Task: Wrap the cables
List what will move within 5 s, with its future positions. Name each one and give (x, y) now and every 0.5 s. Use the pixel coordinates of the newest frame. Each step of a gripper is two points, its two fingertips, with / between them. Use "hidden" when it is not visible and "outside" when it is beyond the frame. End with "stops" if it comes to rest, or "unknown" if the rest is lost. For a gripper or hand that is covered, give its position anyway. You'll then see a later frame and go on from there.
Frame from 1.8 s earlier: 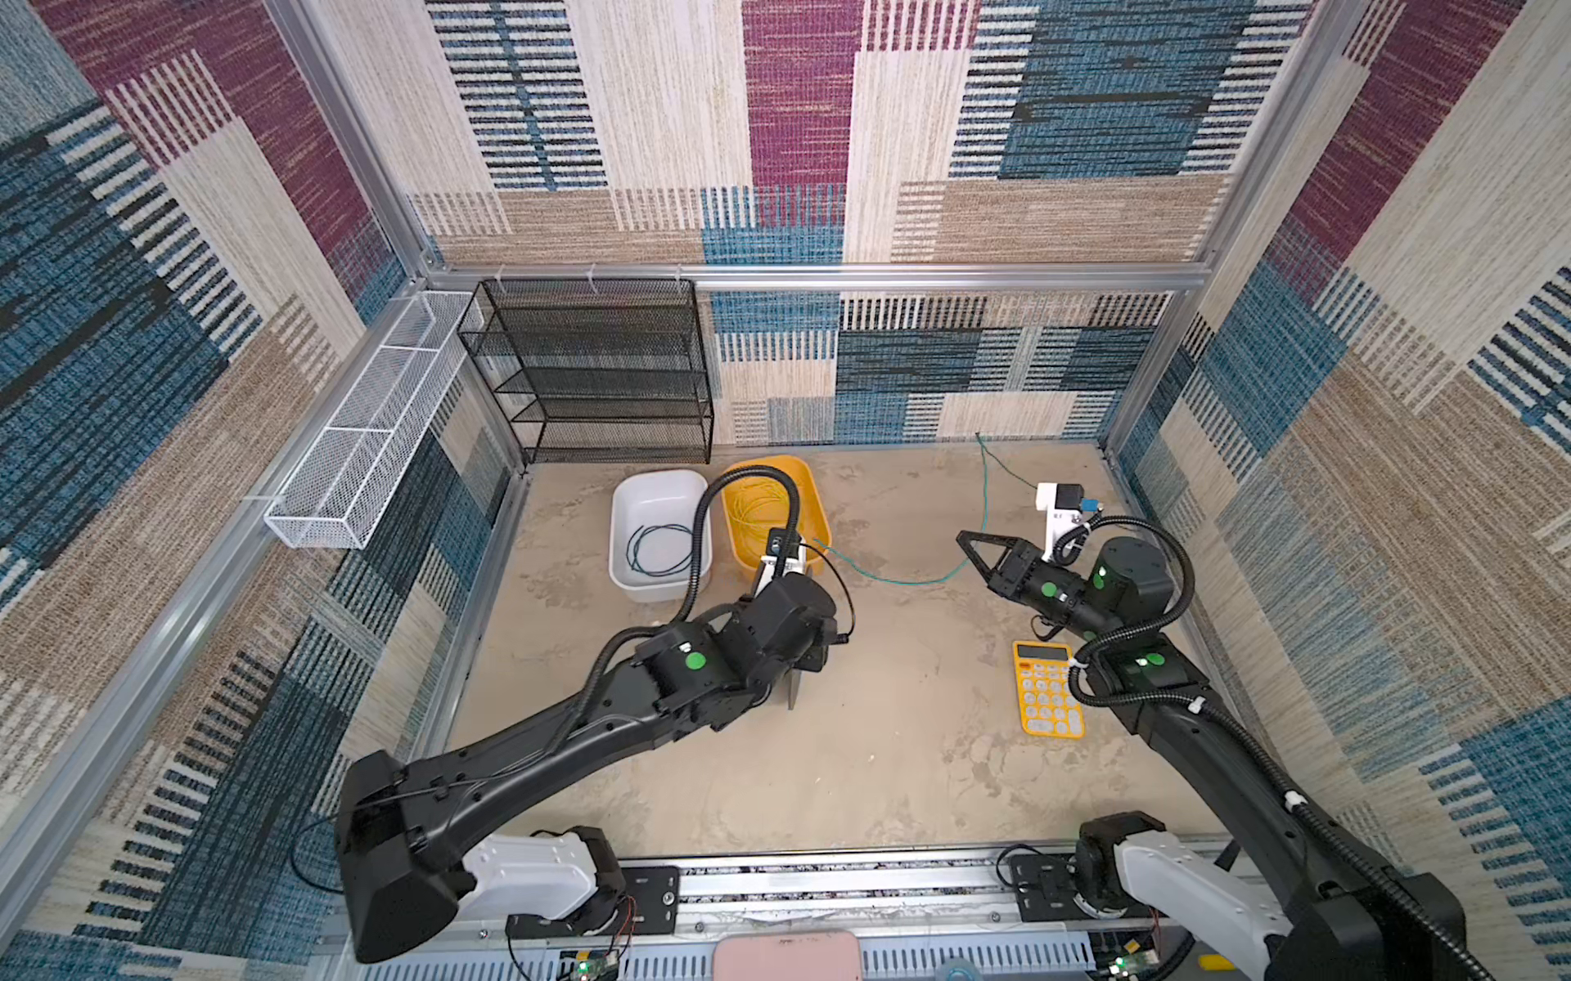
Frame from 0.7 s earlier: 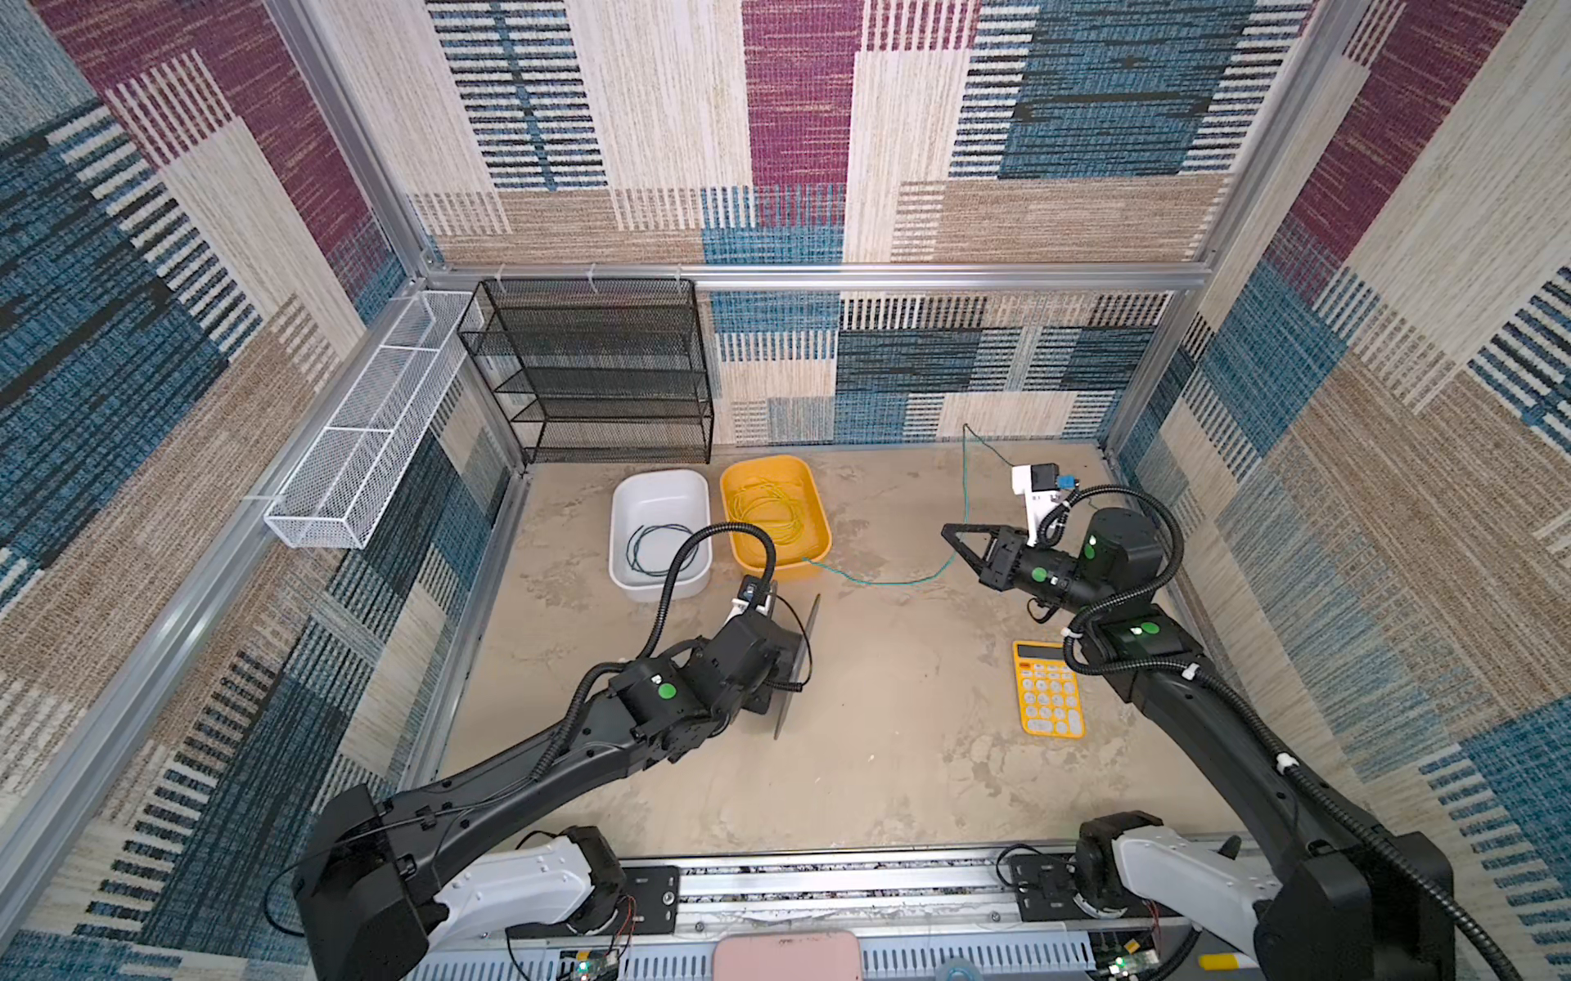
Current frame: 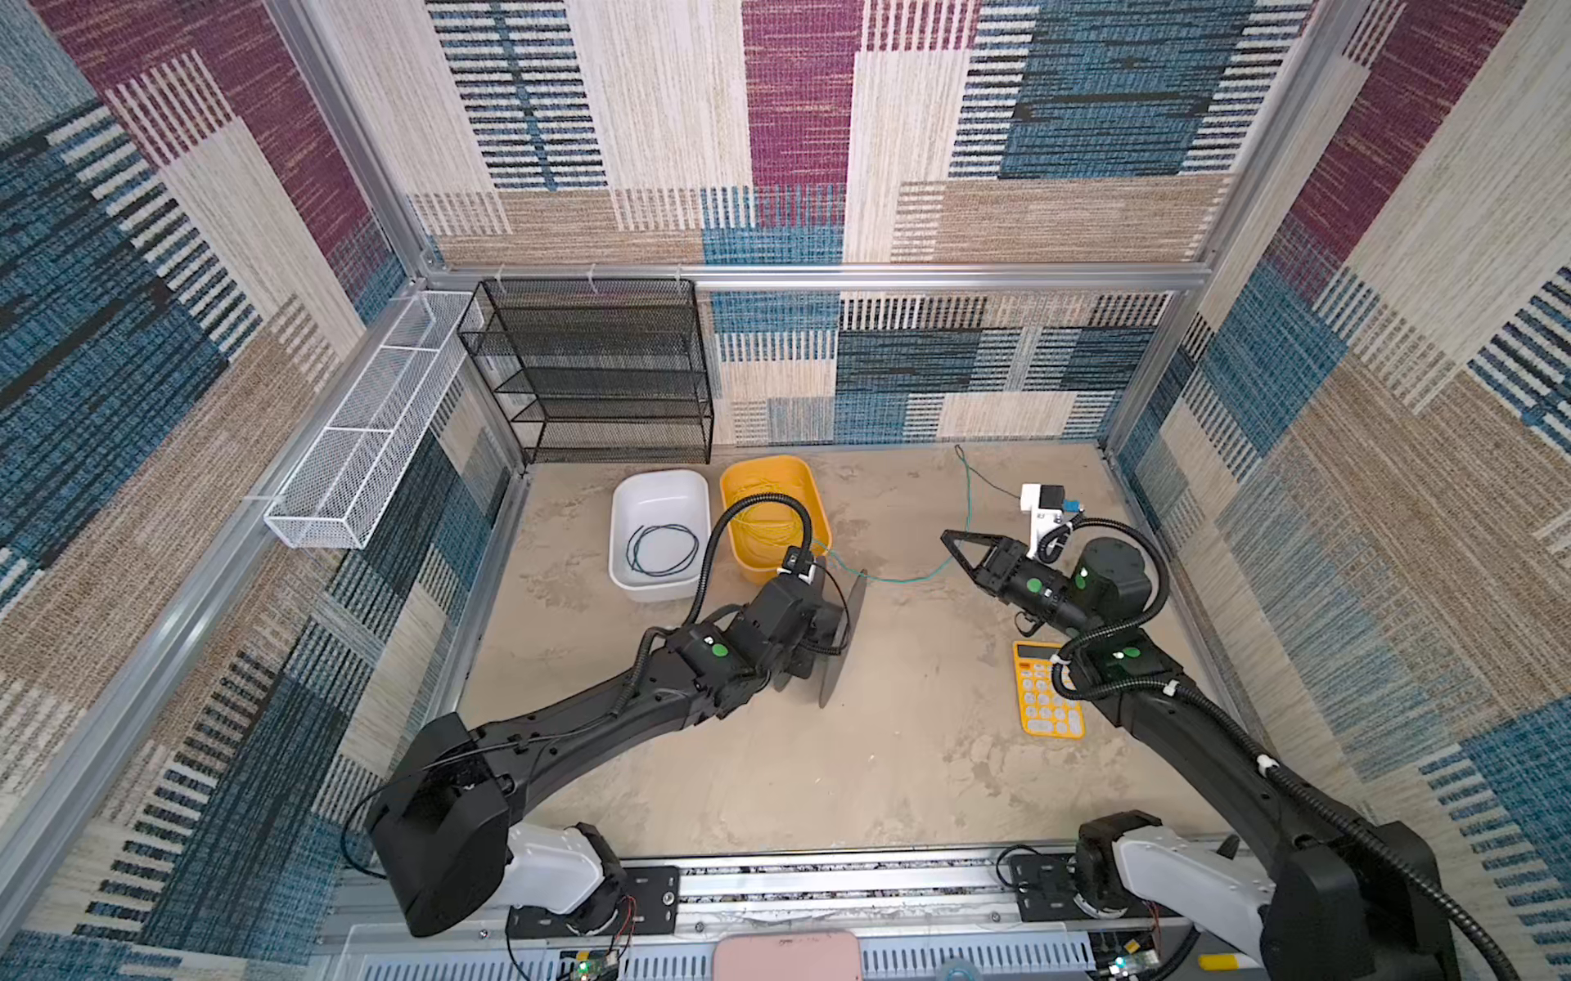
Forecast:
grey spool: (815, 630) (837, 620) (841, 615) (849, 591) (855, 552) stops
long green cable: (960, 525) (923, 481) (927, 494) (935, 517) (943, 510) (947, 513) (947, 513) (947, 511) stops
robot's left gripper: (796, 623)/(798, 624) (815, 613)/(820, 614) (822, 606)/(828, 607) (814, 608)/(837, 611) (788, 600)/(819, 607) (802, 607)/(835, 626) (793, 614)/(813, 629) (799, 629)/(818, 644) (783, 618)/(806, 635) (785, 626)/(795, 633) (795, 624)/(796, 625)
robot's right gripper: (941, 535)/(942, 536) (870, 523)/(870, 524) (846, 543)/(847, 544) (846, 564)/(846, 564) (845, 567)/(846, 568) (832, 572)/(833, 572) (823, 578)/(824, 578) (819, 576)/(820, 576) (818, 578)/(818, 579) (817, 577)/(818, 577) (812, 566)/(822, 567)

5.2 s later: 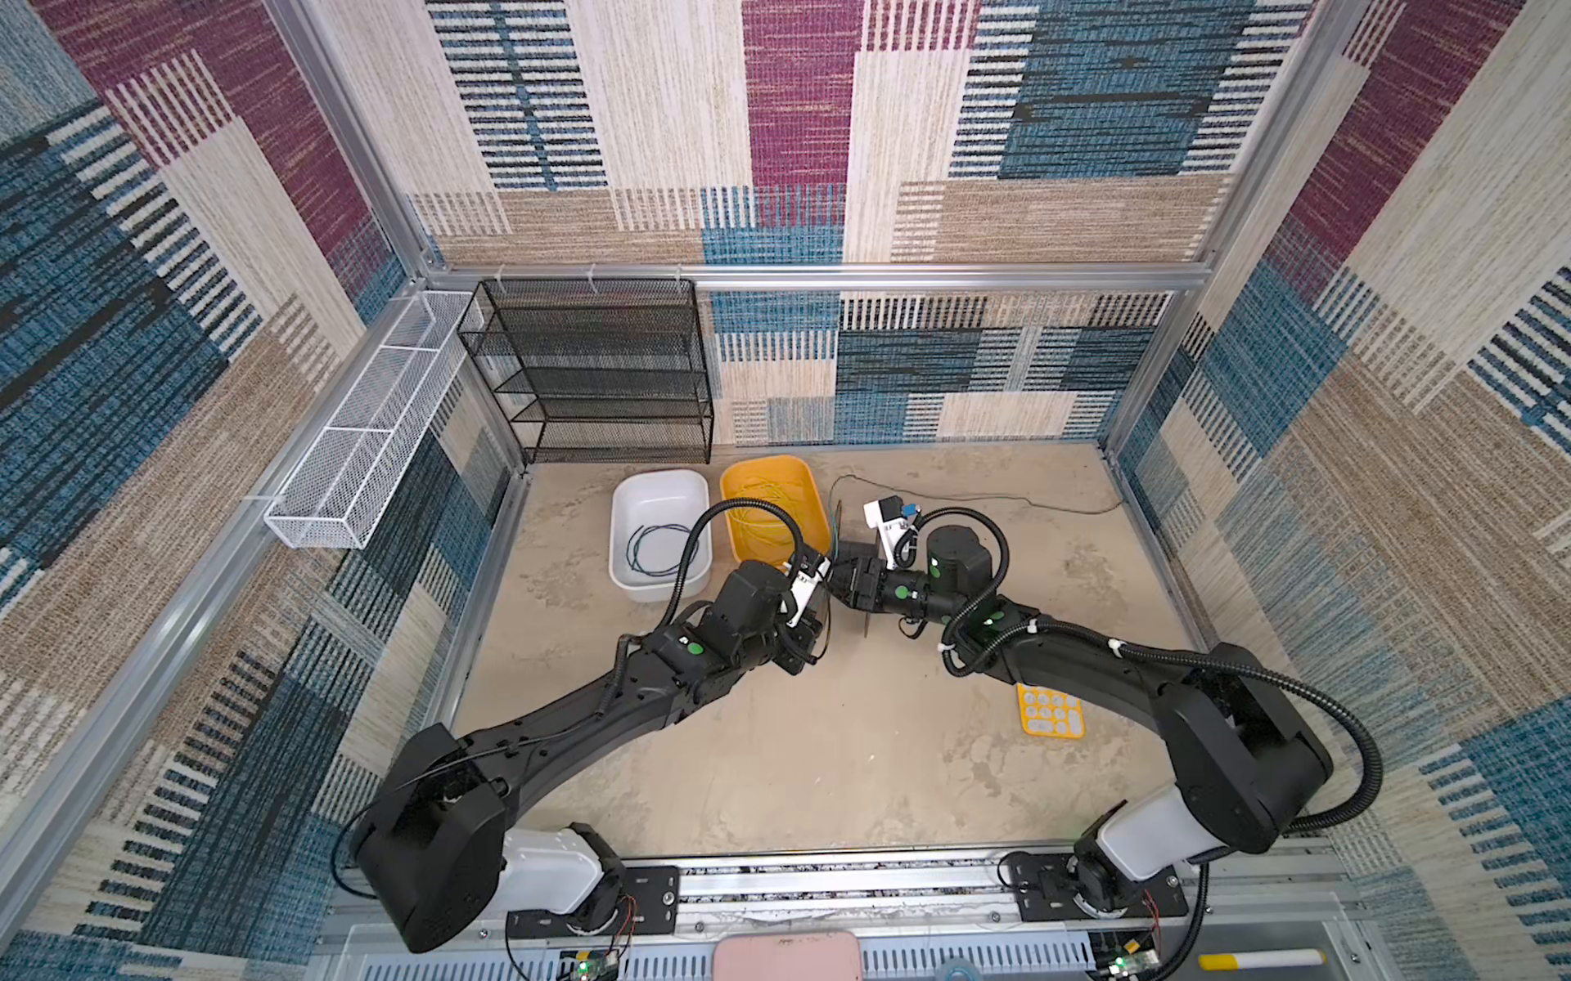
grey spool: (852, 562) (862, 530) (859, 537) (853, 558) (847, 581) (849, 577) (849, 570) (858, 581) stops
robot's left gripper: (813, 616)/(814, 616) (828, 596)/(830, 597) (803, 593)/(838, 611) (793, 634)/(798, 637) (816, 624)/(817, 625) (826, 613)/(827, 614) (812, 601)/(841, 613) (803, 575)/(845, 592) (809, 589)/(849, 606) (825, 592)/(850, 602) (833, 586)/(856, 597)
robot's right gripper: (812, 572)/(823, 574) (814, 577)/(822, 578) (820, 574)/(821, 574) (824, 566)/(825, 566) (822, 572)/(829, 573) (826, 580)/(830, 581) (827, 580)/(828, 580) (835, 572)/(836, 572) (854, 563)/(855, 563) stops

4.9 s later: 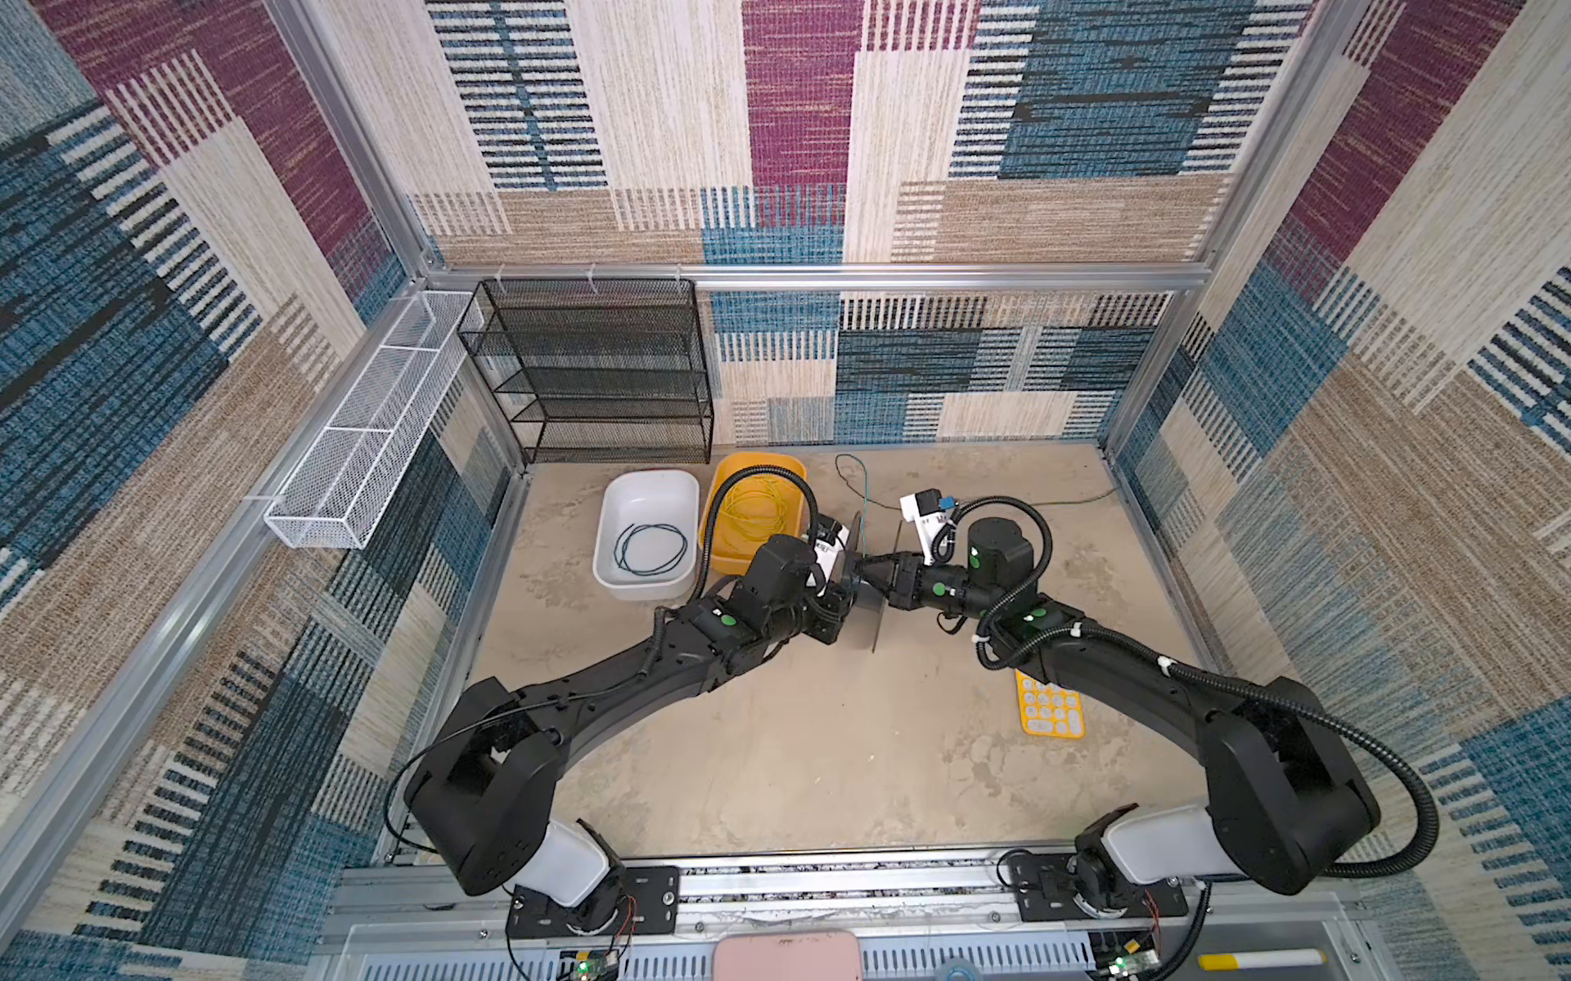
grey spool: (864, 581) (864, 576) (859, 581) (864, 574) (871, 571) (865, 576) (842, 584) (814, 597) (791, 599) (783, 601) (769, 606)
long green cable: (913, 503) (918, 486) (920, 486) (920, 486) (925, 486) (928, 488) (908, 483) (901, 488) (897, 497) (893, 492) (888, 475)
robot's left gripper: (833, 586)/(855, 597) (835, 576)/(859, 587) (834, 574)/(851, 582) (837, 580)/(850, 586) (844, 576)/(850, 579) (843, 575)/(846, 576) (809, 577)/(812, 578) (773, 588)/(776, 591) (751, 591)/(754, 593) (744, 593)/(747, 596) (728, 601)/(731, 604)
robot's right gripper: (854, 565)/(855, 565) (861, 549)/(862, 549) (857, 540)/(858, 540) (858, 542)/(860, 542) (859, 539)/(861, 539) (862, 539)/(864, 538) (889, 473)/(911, 470) (926, 495)/(951, 526) (905, 484)/(907, 512) (901, 476)/(899, 496) (904, 473)/(904, 475)

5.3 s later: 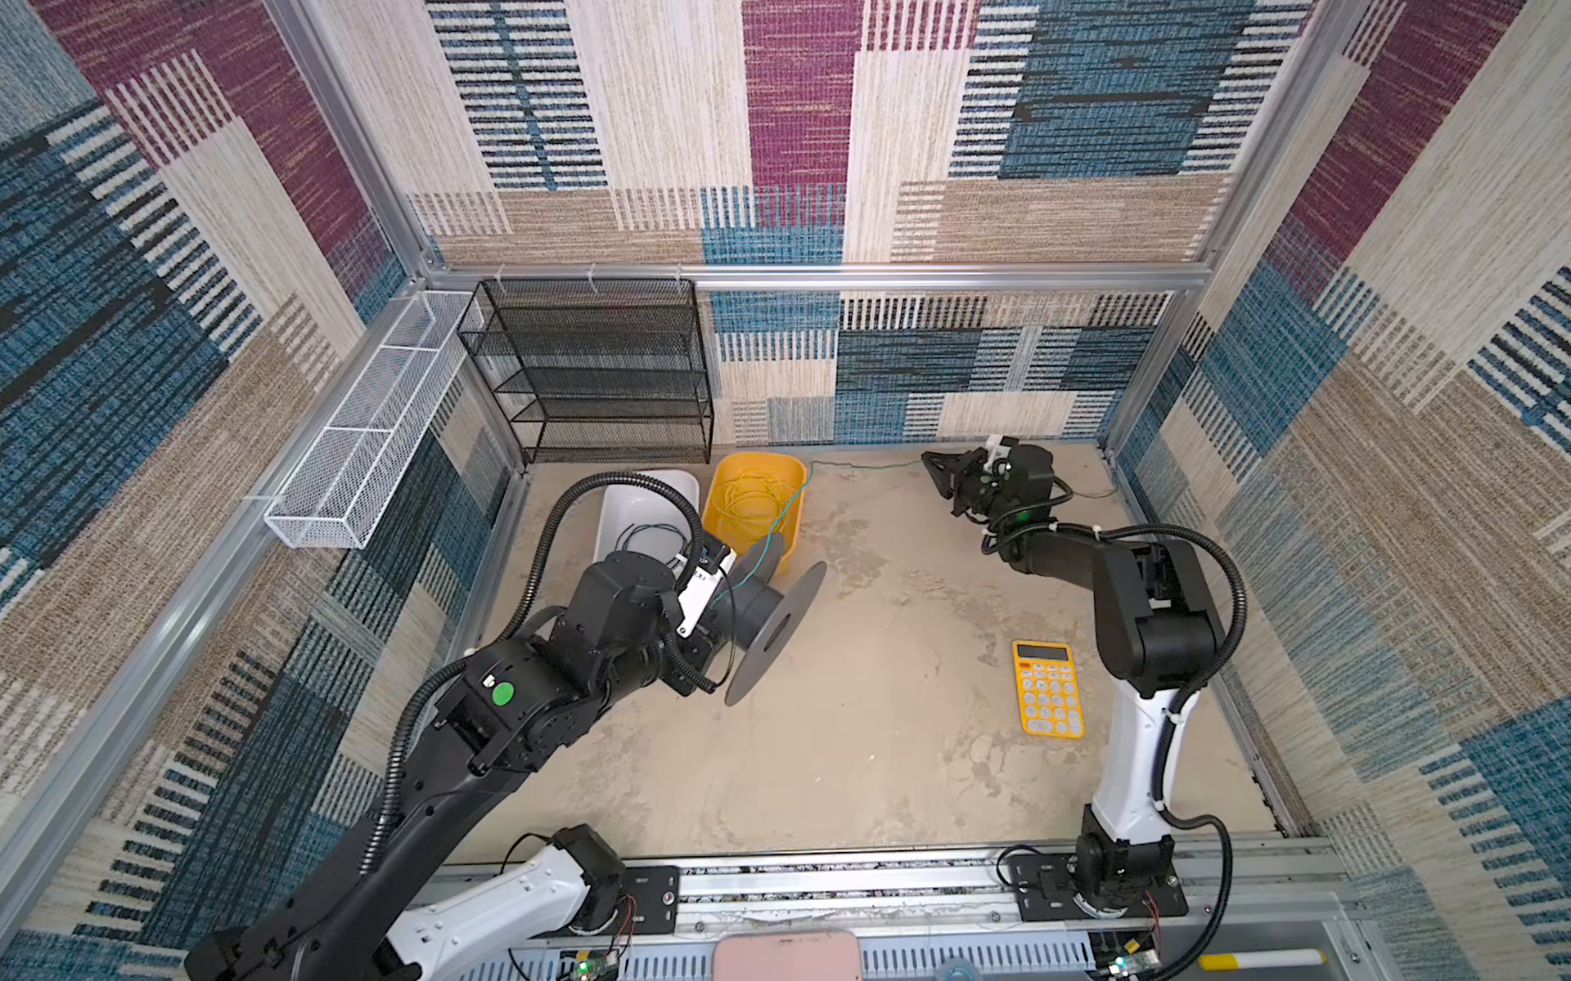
grey spool: (756, 613) (741, 591) (754, 535) (734, 472) (717, 427) (728, 448) (739, 473) (750, 510) (767, 543) (769, 556) (765, 558)
long green cable: (886, 466) (901, 488) (918, 513) (955, 505) (989, 505) (1056, 478) (1102, 446) (1100, 400) (1107, 358) (1053, 377) (1013, 422)
robot's left gripper: (710, 612)/(713, 614) (694, 593)/(697, 595) (706, 534)/(709, 535) (694, 469)/(698, 469) (687, 434)/(691, 433) (693, 441)/(696, 440) (712, 474)/(715, 474) (719, 505)/(722, 505) (733, 547)/(737, 548) (726, 567)/(729, 568) (729, 551)/(733, 552)
robot's right gripper: (926, 454)/(926, 455) (945, 470)/(946, 471) (921, 505)/(922, 506) (889, 515)/(891, 516) (845, 521)/(846, 521) (810, 531)/(811, 531) (815, 486)/(817, 485) (846, 402)/(847, 401) (890, 359)/(891, 359) (883, 395)/(885, 395) (861, 459)/(862, 459)

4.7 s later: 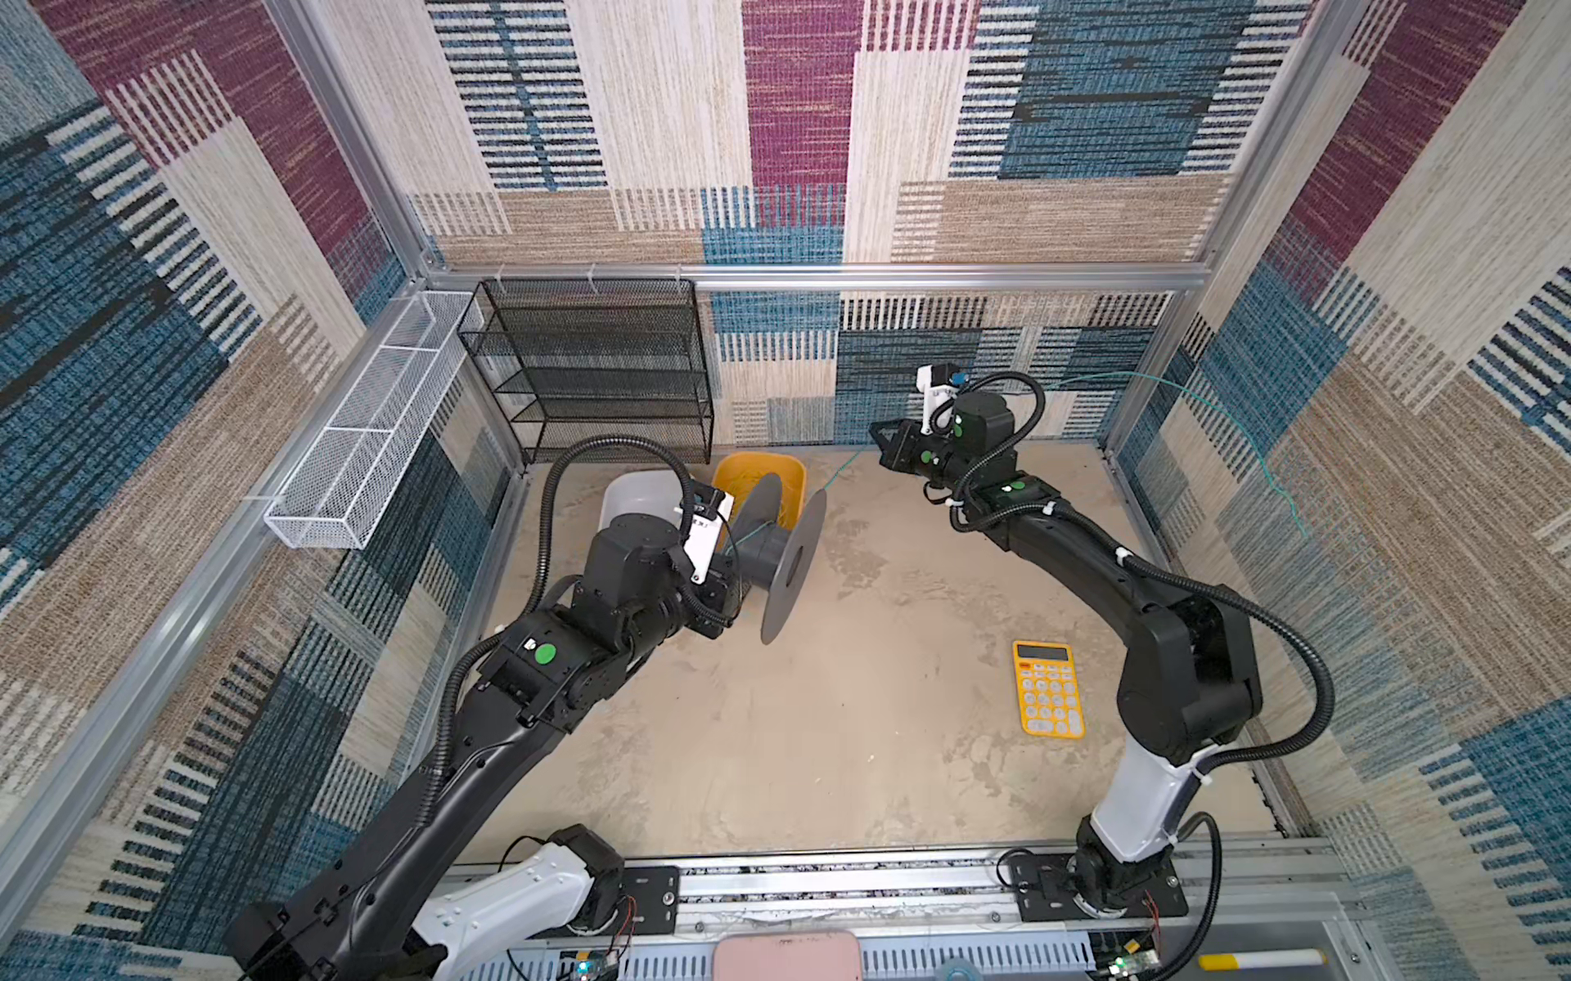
grey spool: (768, 557) (763, 559) (788, 552) (773, 576) (749, 586) (739, 594) (731, 596) (727, 596) (719, 589) (707, 570) (710, 565)
long green cable: (1033, 392) (999, 441) (1004, 481) (967, 481) (952, 515) (947, 554) (941, 544) (931, 544) (922, 539) (909, 525) (906, 520)
robot's left gripper: (728, 561)/(731, 563) (729, 541)/(732, 543) (756, 525)/(759, 527) (746, 549)/(749, 551) (723, 557)/(726, 558) (708, 565)/(712, 566) (700, 571)/(703, 572) (696, 574)/(700, 575) (687, 575)/(690, 576) (660, 560)/(664, 562) (659, 534)/(663, 536)
robot's right gripper: (876, 425)/(877, 425) (854, 489)/(855, 489) (858, 523)/(864, 527) (868, 478)/(882, 489) (916, 466)/(936, 489) (951, 475)/(968, 504) (943, 536)/(953, 576) (925, 521)/(929, 551) (926, 535)/(926, 538) (947, 492)/(948, 493) (952, 499)/(953, 500)

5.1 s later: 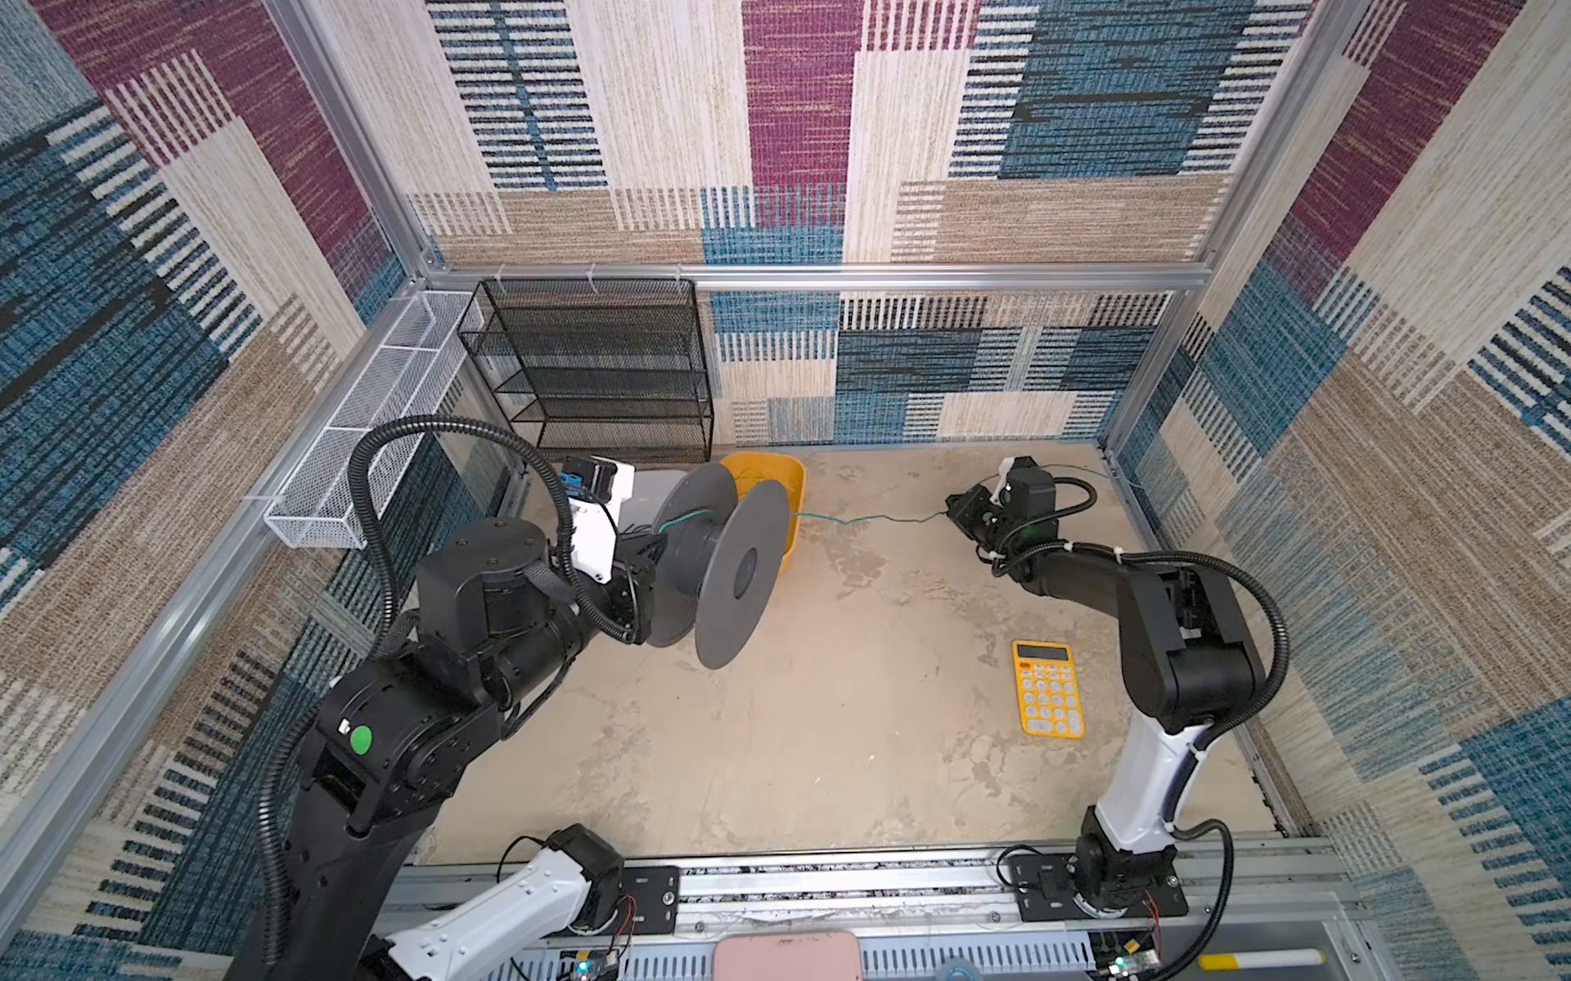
grey spool: (712, 564) (722, 503) (714, 429) (729, 446) (746, 476) (782, 508) (815, 552) (817, 568) (808, 588) (807, 602) (805, 608)
long green cable: (906, 520) (903, 542) (832, 564) (861, 472) (857, 400) (924, 337) (914, 373) (895, 423) (885, 473) (881, 509) (879, 522)
robot's left gripper: (659, 536)/(663, 537) (671, 483)/(675, 483) (671, 417)/(675, 416) (694, 421)/(697, 420) (715, 439)/(719, 439) (757, 490)/(760, 490) (788, 554)/(791, 556) (779, 593)/(782, 595) stops
robot's right gripper: (952, 499)/(953, 500) (921, 523)/(922, 524) (837, 550)/(839, 550) (838, 501)/(840, 501) (802, 495)/(803, 495) (884, 375)/(886, 375) (919, 328)/(920, 329) (910, 375)/(910, 376) (891, 441)/(892, 442) (889, 491)/(889, 492) (882, 509)/(883, 510)

